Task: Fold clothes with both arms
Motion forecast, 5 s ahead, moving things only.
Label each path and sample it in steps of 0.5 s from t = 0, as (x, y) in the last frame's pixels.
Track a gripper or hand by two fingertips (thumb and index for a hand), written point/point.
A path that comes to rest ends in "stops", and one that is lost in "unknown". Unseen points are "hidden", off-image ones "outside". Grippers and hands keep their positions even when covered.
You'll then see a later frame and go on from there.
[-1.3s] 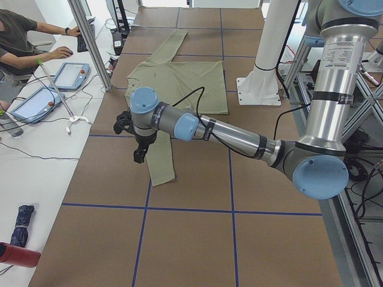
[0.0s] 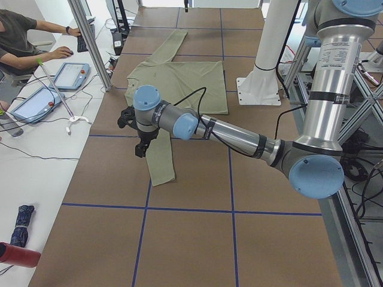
hand on the right: (77, 36)/(81, 33) (76, 37)/(81, 34) (76, 37)/(81, 35) (76, 38)/(80, 36) (77, 42)/(82, 38) (77, 44)/(83, 40) (77, 44)/(83, 40) (76, 44)/(83, 41) (76, 44)/(83, 41) (76, 42)/(82, 39) (77, 38)/(81, 35)
robot's right gripper: (187, 14)/(187, 9) (181, 23)/(182, 19) (177, 27)/(179, 23) (176, 28)/(178, 24) (176, 28)/(178, 25) (176, 31)/(178, 27) (177, 32)/(179, 29) stops

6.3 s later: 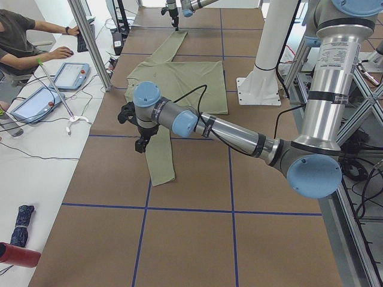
hand on the right: (75, 35)/(80, 33) (75, 36)/(79, 32) (63, 43)/(66, 39) (43, 55)/(47, 53) outside outside outside outside outside outside outside
robot's left gripper: (143, 151)/(154, 134) (143, 150)/(154, 134) (142, 147)/(154, 131) (141, 146)/(152, 131) (141, 148)/(152, 132) (139, 147)/(151, 132) (140, 144)/(153, 129) (142, 160)/(154, 145) (139, 180)/(147, 165) (147, 184)/(154, 170) (149, 185)/(156, 172)
robot's right gripper: (178, 32)/(178, 32) (174, 30)/(174, 30) (170, 32)/(170, 32) (162, 57)/(162, 57) (157, 77)/(157, 76) (160, 89)/(160, 89) (163, 95)/(163, 95) (160, 91)/(165, 87) (163, 64)/(169, 61) (166, 49)/(172, 46) (168, 45)/(173, 43)

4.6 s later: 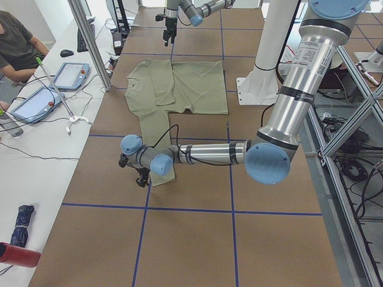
olive green long-sleeved shirt: (171, 100) (171, 100) (171, 100) (171, 100) (172, 98) (172, 95) (173, 92) (174, 90) (176, 87) stops
robot's left gripper: (148, 184)/(155, 170) (150, 186)/(156, 173) (152, 186)/(158, 174) (154, 186)/(160, 175) (155, 181)/(158, 175) (154, 160)/(154, 160) (155, 112)/(155, 112) (163, 72)/(163, 72) (164, 56)/(164, 56) (165, 53)/(165, 53) (169, 57)/(166, 49)
robot's right gripper: (167, 48)/(172, 45) (168, 45)/(174, 42) (169, 44)/(175, 42) (170, 44)/(175, 41) (171, 43)/(176, 41) (172, 43)/(177, 40) (174, 39)/(179, 36) (177, 33)/(181, 30) stops

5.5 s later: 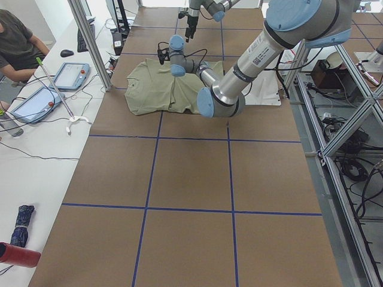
robot's left gripper: (174, 69)/(172, 60) (174, 80)/(173, 71) (174, 83)/(173, 74) (176, 85)/(174, 76) (176, 86)/(175, 76) (176, 86)/(175, 76) (181, 88)/(180, 79) (207, 98)/(204, 90) (223, 109)/(219, 102) (225, 114)/(222, 107) (225, 114)/(223, 110)
robot's right gripper: (188, 44)/(192, 40) (206, 58)/(211, 54) (218, 63)/(223, 59) (219, 64)/(223, 60) (219, 64)/(223, 61) (220, 63)/(221, 63) (220, 61)/(220, 61) stops

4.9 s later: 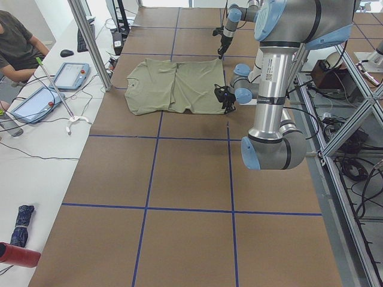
olive green long-sleeved shirt: (176, 86) (177, 85) (178, 84) (178, 85) (176, 86) (169, 87) (165, 87) stops
robot's left gripper: (225, 114)/(222, 109) (224, 112)/(224, 111) (232, 103)/(232, 103) (238, 93)/(238, 93) (214, 89)/(214, 89) (178, 92)/(178, 91) (154, 102)/(154, 101) (144, 107)/(144, 107) (143, 109)/(143, 109) (142, 111)/(141, 105) (143, 107)/(142, 102)
robot's right gripper: (220, 59)/(220, 59) (220, 59)/(220, 59) (225, 55)/(225, 55) (230, 46)/(230, 46) (214, 44)/(214, 44) (183, 47)/(183, 47) (162, 50)/(162, 49) (154, 55)/(154, 55) (154, 57)/(154, 56) (155, 57)/(158, 54) (172, 59)/(177, 56)

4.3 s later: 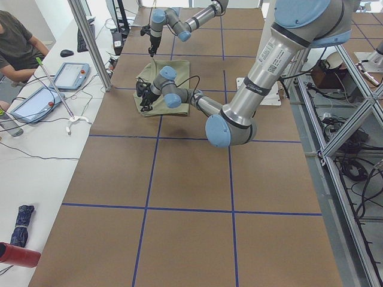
olive green long-sleeved shirt: (163, 88) (163, 88) (163, 88) (163, 88) (163, 88) (164, 88) (177, 83) (189, 78) (200, 76) stops
robot's left gripper: (142, 111)/(141, 107) (142, 108)/(142, 103) (144, 107)/(144, 101) (145, 105)/(144, 100) (145, 105)/(144, 100) (145, 105)/(144, 99) (151, 99)/(151, 93) (172, 88)/(170, 81) (183, 88)/(181, 81) (190, 95)/(187, 88) (196, 102)/(194, 96)
robot's right gripper: (152, 58)/(155, 55) (166, 57)/(170, 54) (178, 60)/(183, 58) (182, 62)/(187, 61) (184, 64)/(188, 62) (188, 62)/(188, 62) (202, 58)/(203, 58) (227, 57)/(227, 57) (240, 59)/(240, 59) (223, 55)/(228, 52) (205, 49)/(210, 46)

